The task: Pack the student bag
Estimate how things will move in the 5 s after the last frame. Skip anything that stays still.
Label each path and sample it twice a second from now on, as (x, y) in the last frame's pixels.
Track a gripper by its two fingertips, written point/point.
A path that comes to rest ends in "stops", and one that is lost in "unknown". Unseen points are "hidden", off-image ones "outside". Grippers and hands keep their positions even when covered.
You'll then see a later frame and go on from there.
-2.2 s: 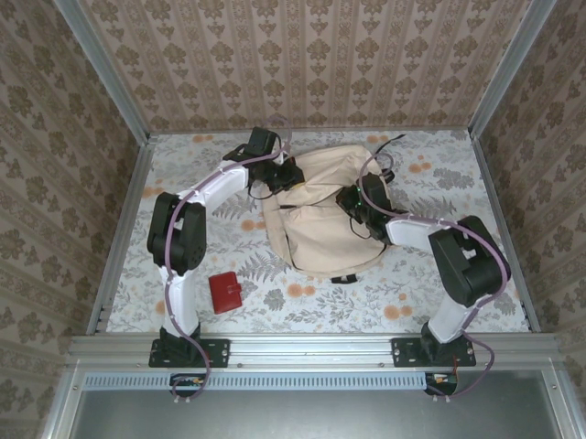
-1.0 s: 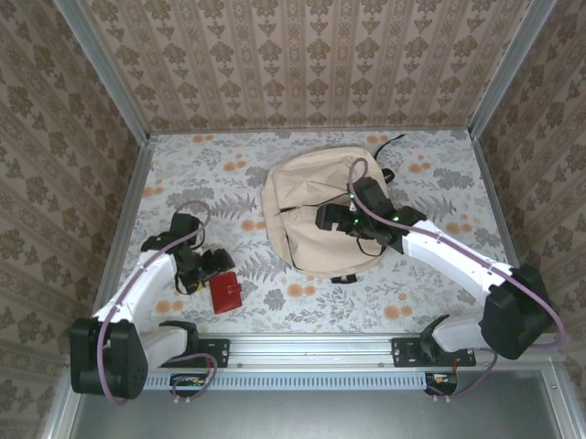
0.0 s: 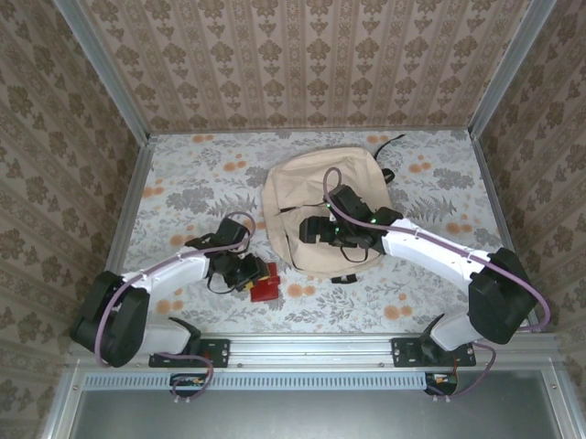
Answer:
red wallet: (265, 283) (266, 280) (265, 278) (263, 276) (260, 273) (280, 243) (306, 205) (319, 192) (324, 194) (333, 214) (337, 219)
robot's left gripper: (255, 282)/(265, 276) (245, 273)/(257, 265) (243, 280)/(255, 273) (253, 283)/(262, 278) (257, 275)/(258, 275) (257, 221)/(258, 220) (305, 190)/(306, 189) (314, 186)/(315, 186) (312, 189)/(319, 186) (273, 219)/(293, 210) (279, 227)/(298, 221)
robot's right gripper: (304, 233)/(332, 236) (288, 271)/(307, 270) (274, 275)/(286, 274) (279, 278)/(287, 277) (275, 278)/(289, 276) (289, 222)/(314, 224) (320, 195)/(332, 202) (320, 188)/(323, 195) (324, 189)/(325, 191) (339, 221)/(341, 223) (337, 217)/(339, 220)

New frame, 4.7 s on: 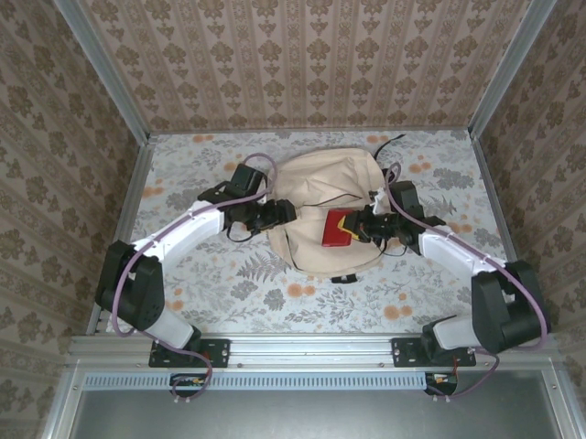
red wallet: (338, 227) (336, 213) (334, 207) (332, 202) (332, 204) (331, 205) (325, 199) (321, 196) stops
robot's left gripper: (273, 225)/(293, 218) (282, 228)/(300, 222) (294, 235)/(310, 231) (308, 242)/(316, 240) (309, 242)/(316, 241) (309, 242)/(315, 241) (309, 243)/(314, 241) (309, 243)/(314, 242) (287, 225)/(296, 221) (295, 232)/(300, 229) (298, 239)/(301, 238)
robot's right gripper: (340, 226)/(342, 228) (338, 212)/(340, 215) (340, 200)/(342, 204) (335, 191)/(341, 205) (344, 215)/(349, 224) (339, 214)/(342, 218) (328, 208)/(329, 210) (320, 206)/(320, 207) (332, 212)/(339, 220) (329, 211)/(332, 214) (331, 204)/(331, 204)

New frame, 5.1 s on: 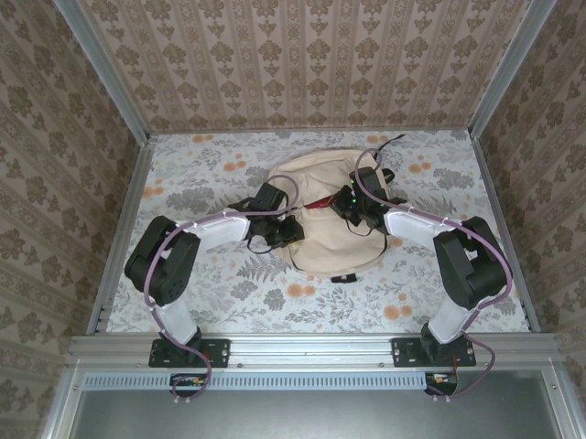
robot's left gripper: (299, 240)/(302, 239) (300, 241)/(303, 240) (287, 227)/(296, 223) (244, 224)/(255, 214) (220, 236)/(232, 219) (216, 241)/(233, 219) (215, 238)/(233, 216) (223, 241)/(240, 219) (224, 242)/(241, 220) (231, 240)/(248, 220) (261, 222)/(271, 212)
robot's right gripper: (331, 203)/(332, 204) (326, 201)/(326, 201) (328, 193)/(337, 199) (297, 195)/(313, 194) (276, 210)/(291, 197) (283, 213)/(292, 200) (288, 200)/(290, 197) (284, 203)/(292, 193) (291, 207)/(296, 200) (293, 200)/(293, 199) (292, 201)/(292, 201)

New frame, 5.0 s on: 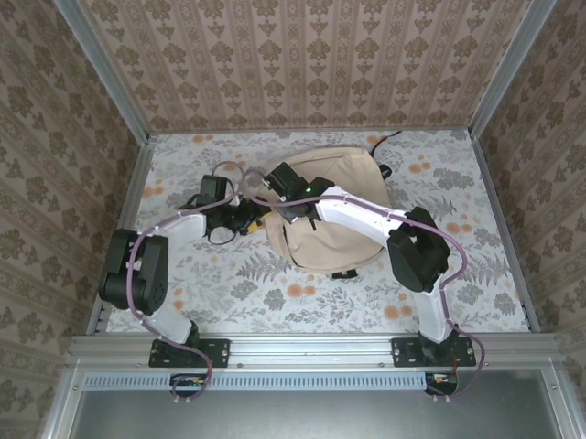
red wallet: hidden hidden hidden hidden (313, 192) hidden hidden hidden hidden (306, 205) hidden
beige backpack: (326, 209) (327, 209) (330, 209) (329, 209) (320, 210) (320, 212) (318, 216) stops
robot's left gripper: (261, 222)/(271, 212) (282, 208)/(288, 202) (291, 201)/(292, 200) (288, 197)/(288, 197) (275, 202)/(275, 202) (276, 203)/(276, 203) (276, 212)/(276, 212) (276, 213)/(276, 213) (272, 218)/(272, 218) stops
robot's right gripper: (292, 201)/(292, 201) (295, 196)/(296, 195) (299, 194)/(299, 193) (315, 189)/(316, 189) (338, 182)/(338, 182) (302, 192)/(314, 192) (297, 203)/(306, 206) (299, 207)/(301, 208) (319, 202)/(320, 202) (292, 199)/(305, 198) (292, 208)/(301, 208)

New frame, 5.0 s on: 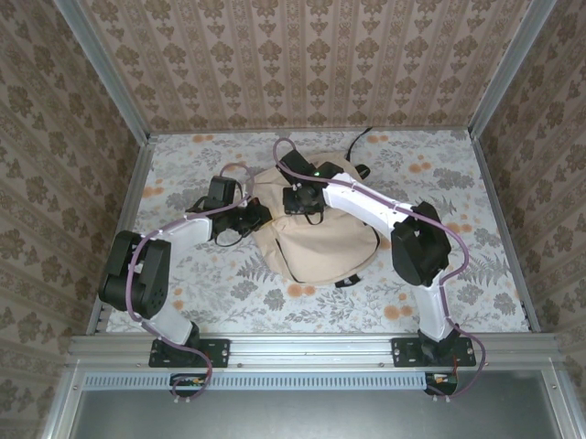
beige backpack: (316, 218) (316, 218) (315, 218) (310, 219) (301, 220) (300, 220) (301, 215) stops
robot's left gripper: (272, 218)/(272, 218) (272, 218)/(272, 218) (270, 219)/(270, 219) (265, 218)/(265, 218) (251, 221)/(251, 221) (251, 220)/(251, 220) (252, 199)/(259, 193) (186, 187)/(214, 173) (149, 232)/(180, 219) (157, 224)/(188, 216) (170, 217)/(201, 213)
robot's right gripper: (292, 208)/(300, 208) (288, 210)/(295, 210) (298, 206)/(299, 205) (302, 200)/(303, 200) (328, 189)/(328, 189) (336, 193)/(336, 193) (343, 192)/(359, 194) (373, 162)/(410, 167) (420, 192)/(454, 202) (401, 200)/(434, 204) (391, 204)/(423, 203)

